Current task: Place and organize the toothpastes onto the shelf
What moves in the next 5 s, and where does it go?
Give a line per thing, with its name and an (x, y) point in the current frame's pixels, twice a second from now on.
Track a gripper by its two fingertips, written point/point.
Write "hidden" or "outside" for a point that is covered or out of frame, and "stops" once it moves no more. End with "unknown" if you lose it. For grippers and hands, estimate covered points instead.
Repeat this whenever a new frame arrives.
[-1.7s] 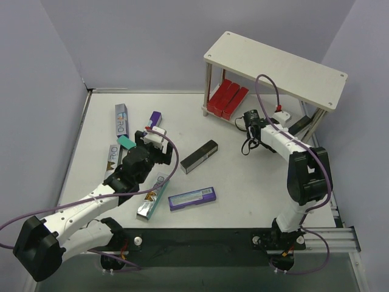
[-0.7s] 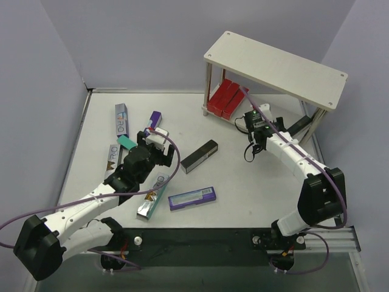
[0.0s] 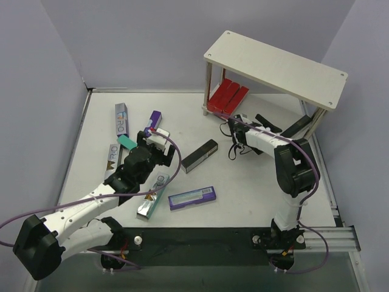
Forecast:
right gripper: (257, 116)/(280, 131) (259, 118)/(282, 133) (262, 120)/(283, 134) (262, 125)/(284, 138) (262, 128)/(285, 140) (265, 126)/(286, 138) (266, 124)/(286, 136) (265, 122)/(285, 135) (267, 120)/(287, 134) (267, 119)/(288, 133) (263, 109)/(284, 122)

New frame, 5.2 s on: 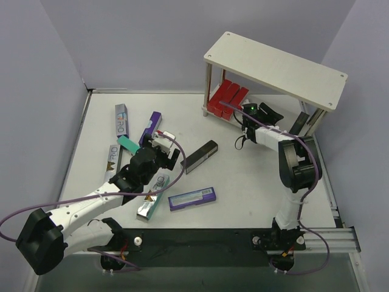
black toothpaste box: (199, 156) (199, 156) (199, 156) (199, 156) (199, 156) (199, 156) (199, 156) (199, 156) (202, 157) (217, 161) (228, 165)
left gripper: (146, 134)/(177, 150) (148, 135)/(178, 150) (149, 135)/(179, 150) (150, 136)/(179, 151) (150, 135)/(179, 150) (149, 133)/(179, 148) (133, 136)/(165, 146) (117, 143)/(152, 148) (114, 143)/(150, 146) (117, 143)/(153, 147) (120, 143)/(156, 147)
right gripper: (261, 104)/(283, 117) (267, 106)/(288, 119) (273, 107)/(293, 121) (278, 109)/(298, 123) (272, 107)/(292, 124) (265, 104)/(280, 127) (223, 128)/(255, 131) (194, 143)/(216, 161) (196, 152)/(213, 164) (211, 160)/(225, 165) (221, 163)/(235, 166)

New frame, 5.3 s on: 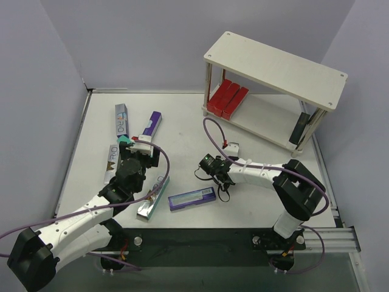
black toothpaste box: (227, 167) (252, 145) (277, 123) (280, 123) (279, 125) (278, 125) (278, 125) (279, 124) (282, 122) stops
right gripper: (221, 164)/(235, 168) (245, 145)/(258, 149) (269, 126)/(281, 131) (272, 123)/(285, 128) (270, 118)/(286, 125) (264, 110)/(276, 128) (252, 115)/(270, 127) (255, 116)/(272, 125) (260, 114)/(277, 123) (252, 101)/(271, 116) (251, 103)/(269, 118)

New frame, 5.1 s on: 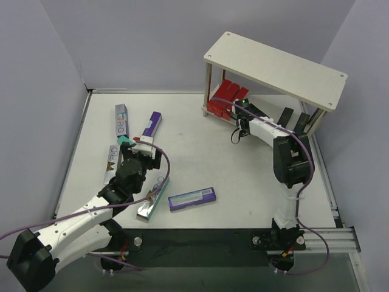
black toothpaste box: (283, 122) (287, 124) (289, 125) stops
left gripper: (124, 143)/(159, 149) (124, 143)/(159, 149) (124, 143)/(159, 149) (124, 143)/(158, 149) (123, 142)/(158, 149) (123, 142)/(158, 149) (123, 142)/(158, 149) (123, 142)/(158, 149) (124, 142)/(159, 149) (112, 139)/(146, 140) (99, 134)/(130, 130)
right gripper: (250, 104)/(269, 118) (263, 106)/(279, 119) (266, 109)/(282, 123) (257, 107)/(274, 122) (255, 115)/(266, 133) (272, 125)/(262, 154) (278, 123)/(269, 152) (279, 122)/(271, 149) (269, 119)/(279, 129) (251, 142)/(266, 144) (236, 165)/(252, 163)

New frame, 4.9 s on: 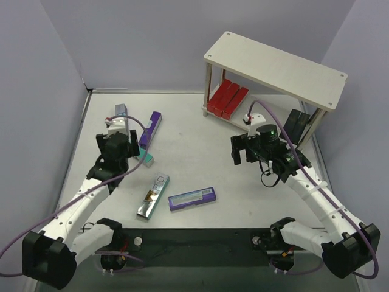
black and silver toothpaste box: hidden (112, 165) (112, 165) (116, 166) (128, 156) (181, 146) (206, 143) (212, 143) (217, 143) (226, 142) (246, 134)
left gripper: (100, 135)/(133, 131) (97, 131)/(117, 127) (100, 157)/(126, 155) (107, 158)/(123, 157) (118, 147)/(132, 143) (167, 138)/(178, 130) (193, 139)/(201, 130) (199, 139)/(208, 130) (203, 139)/(212, 130) (183, 138)/(198, 129) (120, 138)/(149, 131)
right gripper: (236, 164)/(252, 161) (236, 171)/(252, 169) (237, 171)/(252, 169) (237, 170)/(252, 169) (234, 171)/(250, 170) (215, 165)/(235, 171) (213, 169)/(230, 168) (218, 167)/(231, 159) (222, 166)/(232, 155) (228, 160)/(238, 151) (241, 141)/(254, 140)

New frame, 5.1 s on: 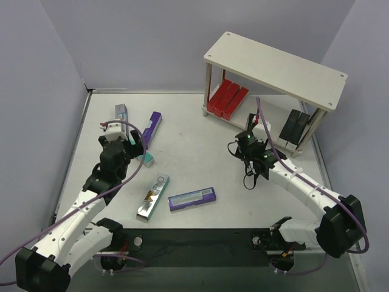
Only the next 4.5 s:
black and silver toothpaste box: (252, 131) (265, 116) (269, 119) (268, 121) (268, 121) (268, 121) (269, 121) (275, 119) (278, 119) (281, 119)
left gripper: (101, 137)/(135, 131) (98, 142)/(132, 137) (98, 142)/(133, 139) (98, 142)/(133, 138) (98, 142)/(133, 138) (99, 142)/(134, 138) (101, 141)/(135, 139) (102, 141)/(137, 140) stops
right gripper: (245, 135)/(259, 136) (258, 116)/(268, 124) (261, 117)/(271, 125) (258, 114)/(271, 124) (252, 111)/(267, 123) (246, 108)/(259, 125) (243, 112)/(260, 125) (250, 111)/(267, 124) (254, 112)/(270, 125) (258, 113)/(273, 126)

